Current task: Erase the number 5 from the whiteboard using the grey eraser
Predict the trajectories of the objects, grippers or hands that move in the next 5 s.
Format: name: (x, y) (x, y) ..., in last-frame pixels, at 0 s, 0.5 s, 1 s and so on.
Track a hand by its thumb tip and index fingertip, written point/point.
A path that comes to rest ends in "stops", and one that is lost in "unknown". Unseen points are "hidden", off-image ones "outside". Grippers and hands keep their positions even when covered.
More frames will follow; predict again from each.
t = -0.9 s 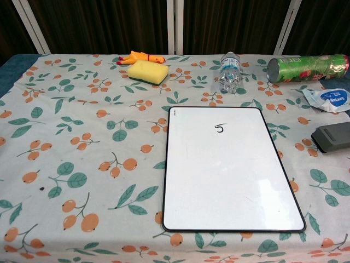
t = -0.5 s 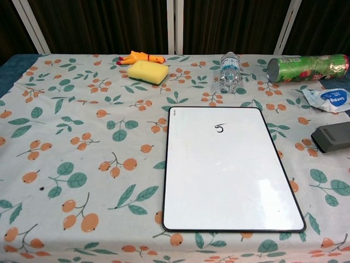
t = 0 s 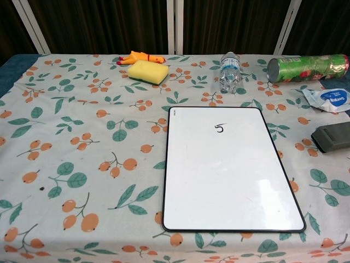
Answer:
grey eraser: (337, 136) (337, 136) (336, 136) (337, 136) (336, 128) (277, 115) (226, 124) (218, 121) (213, 110) (219, 120) (238, 123)
five-fingered robot hand: outside (342, 152)/(310, 101) (337, 150)/(310, 111) (333, 149)/(315, 123) (331, 140)/(317, 118) (273, 128)/(258, 106) (222, 138)/(208, 117) (214, 134)/(200, 114) (207, 122)/(195, 103) (214, 132)/(201, 112) (232, 136)/(220, 115)

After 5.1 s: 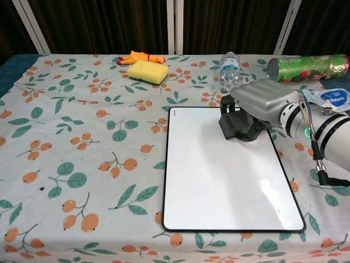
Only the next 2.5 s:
grey eraser: (242, 123) (231, 112) (238, 118) (289, 124) (336, 134) (337, 144)
five-fingered robot hand: (236, 136)/(224, 115) (224, 124)/(213, 103) (232, 132)/(219, 109) (284, 138)/(269, 115) (339, 146)/(316, 107) (349, 154)/(316, 92)

